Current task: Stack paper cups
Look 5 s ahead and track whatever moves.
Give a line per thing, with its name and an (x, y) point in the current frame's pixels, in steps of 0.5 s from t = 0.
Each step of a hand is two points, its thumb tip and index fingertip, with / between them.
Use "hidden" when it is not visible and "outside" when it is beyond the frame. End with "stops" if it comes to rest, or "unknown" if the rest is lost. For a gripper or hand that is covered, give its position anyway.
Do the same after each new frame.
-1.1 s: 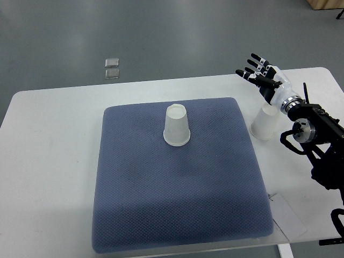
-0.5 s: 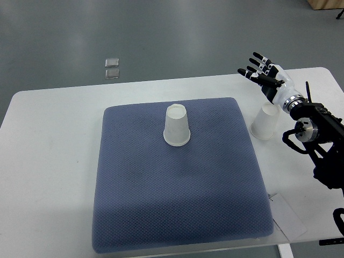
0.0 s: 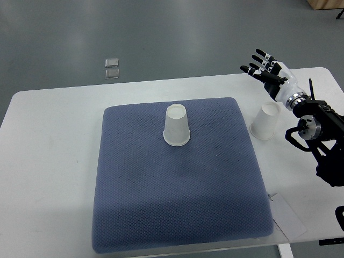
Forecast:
white paper cup: (265, 121) (265, 121) (265, 121) (265, 121) (265, 121) (266, 122) (267, 104) (238, 90) (187, 88) (174, 97) (177, 114)
five-fingered robot hand: (255, 76)/(241, 68) (258, 88)/(244, 69) (262, 99)/(247, 69) (267, 112)/(250, 77) (272, 126)/(252, 94) (270, 126)/(254, 105) (269, 106)/(259, 92) (241, 91)/(229, 79) (191, 89)/(176, 77) (177, 98)/(161, 87) (183, 111)/(152, 87)

